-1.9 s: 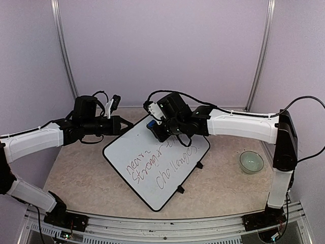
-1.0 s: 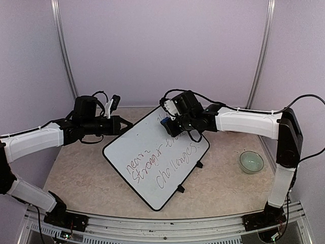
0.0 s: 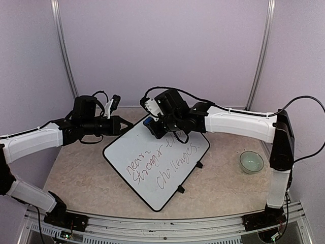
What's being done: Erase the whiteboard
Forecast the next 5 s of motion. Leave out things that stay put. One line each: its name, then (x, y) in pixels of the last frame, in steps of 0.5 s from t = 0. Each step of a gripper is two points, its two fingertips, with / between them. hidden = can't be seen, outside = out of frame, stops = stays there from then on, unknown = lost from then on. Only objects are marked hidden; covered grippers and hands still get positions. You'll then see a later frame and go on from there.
blue eraser: (150, 124) (160, 119) (163, 118) (166, 117) (159, 121) (163, 116) (169, 114) (152, 117) (173, 112) (162, 117) (156, 120)
robot's right gripper: (150, 126)/(154, 123) (159, 121)/(163, 119) (147, 130)/(151, 126) (168, 118)/(171, 116) (157, 124)/(161, 122) (165, 118)/(168, 116) (169, 116)/(172, 114) (152, 119)/(156, 116) (174, 114)/(177, 112) (173, 116)/(176, 114) (155, 123)/(159, 120)

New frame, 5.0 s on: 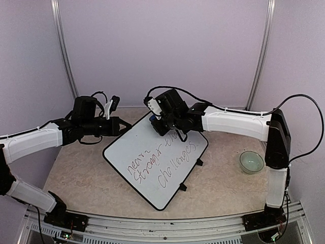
whiteboard with red writing: (158, 151) (158, 151) (159, 150) (159, 150) (160, 152) (160, 152) (155, 150) (133, 146) (131, 146) (129, 145) (128, 145)
blue eraser: (155, 120) (175, 112) (161, 118) (160, 121) (175, 117) (170, 113) (153, 125) (168, 125) (172, 132) (176, 136) (184, 132)
metal easel stand with black clips: (173, 164) (173, 164) (175, 162) (175, 162) (175, 164) (175, 164) (173, 159) (161, 151) (164, 154) (166, 156) (163, 155)
robot's right gripper: (155, 123)/(159, 120) (175, 115)/(179, 113) (162, 119)/(165, 116) (158, 126)/(161, 123) (179, 120)/(183, 118) (169, 111)/(173, 109) (151, 130)/(154, 127) (171, 132)/(175, 130) (176, 139)/(180, 137) (176, 137)/(179, 135) (186, 129)/(189, 127)

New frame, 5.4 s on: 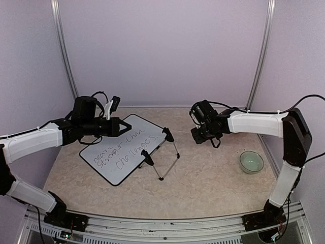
blue eraser: (196, 134) (195, 140) (195, 141) (199, 131) (201, 121) (195, 135) (186, 162) (179, 167) (182, 168) (191, 173) (188, 178)
robot's left gripper: (130, 127)/(130, 127) (122, 123)/(124, 123) (107, 127)/(114, 123) (104, 130)/(111, 126) (132, 143)/(137, 142) (154, 145)/(159, 144) (157, 141)/(163, 140) (153, 131)/(158, 130) (156, 132)/(162, 131) (165, 133)/(170, 132) (167, 135)/(173, 134)
robot's right gripper: (197, 136)/(201, 134) (195, 146)/(205, 141) (193, 145)/(207, 140) (196, 134)/(206, 131) (200, 121)/(206, 119) (191, 133)/(197, 130) (184, 165)/(189, 163) (178, 172)/(183, 170) (173, 168)/(179, 165) (195, 175)/(200, 171) (187, 182)/(192, 177)

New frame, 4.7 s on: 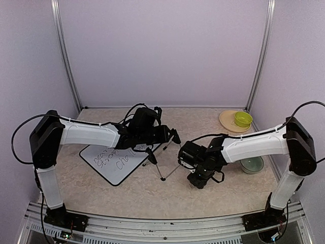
blue eraser: (195, 180) (184, 178) (187, 175) (198, 160) (202, 155) (188, 167) (177, 170) stops
robot's left gripper: (166, 134)/(172, 134) (169, 135)/(174, 134) (171, 134)/(177, 133) (135, 125)/(147, 117) (135, 171)/(148, 163) (150, 165)/(162, 161) (155, 165)/(160, 164) (158, 162)/(159, 162) stops
robot's right gripper: (195, 183)/(199, 178) (183, 180)/(187, 174) (186, 183)/(191, 178) (197, 159)/(203, 156) (204, 153)/(210, 150) (206, 151)/(212, 147) (201, 157)/(208, 153) (189, 170)/(197, 161) (182, 167)/(187, 155) (178, 176)/(180, 163) (177, 173)/(178, 165)

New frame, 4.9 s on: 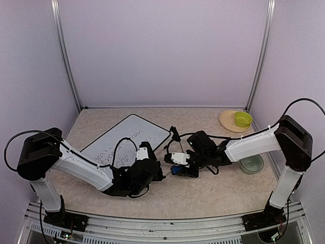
blue eraser: (179, 170) (179, 169) (212, 123) (219, 124) (215, 124) (209, 126) (199, 134) (193, 139) (193, 139) (193, 139) hidden
metal easel stand with black clips: (165, 152) (164, 152) (174, 142) (199, 163) (204, 173) (204, 180) (204, 180) (204, 180) (204, 180) (202, 180) (185, 173)
robot's left gripper: (158, 163)/(159, 163) (156, 163)/(157, 163) (168, 154)/(169, 154) (190, 183)/(190, 184) (187, 177)/(191, 184) (171, 177)/(182, 190) (141, 156)/(165, 167) (129, 149)/(153, 151) (112, 147)/(133, 141) (99, 148)/(117, 138) (90, 152)/(106, 139)
robot's right gripper: (177, 173)/(178, 164) (178, 170)/(178, 166) (212, 121)/(214, 118) (219, 122)/(222, 119) (215, 123)/(218, 120) (212, 121)/(216, 119) (206, 134)/(219, 130) (206, 132)/(219, 125) (198, 169)/(204, 148) (195, 174)/(199, 153) (169, 161)/(173, 139)

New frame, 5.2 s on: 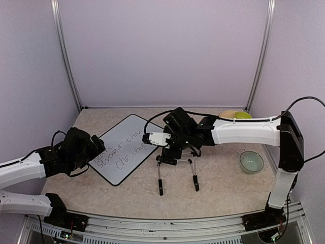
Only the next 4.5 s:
whiteboard with red writing: (125, 146) (125, 146) (125, 146) (125, 146) (125, 146) (128, 144) (133, 142) (139, 143) (143, 142) (143, 142)
robot's left gripper: (87, 154)/(102, 142) (90, 159)/(103, 144) (93, 169)/(103, 152) (93, 179)/(104, 162) (90, 173)/(100, 156) (91, 164)/(102, 149) (95, 155)/(109, 143) (98, 152)/(113, 141) (104, 148)/(118, 137) (101, 152)/(114, 138)
robot's right gripper: (159, 160)/(163, 138) (162, 152)/(165, 130) (165, 94)/(176, 86) (159, 115)/(169, 109) (160, 125)/(171, 120) (161, 131)/(171, 128) (165, 132)/(174, 130) (171, 138)/(180, 137) (163, 129)/(173, 128) (171, 127)/(183, 127)

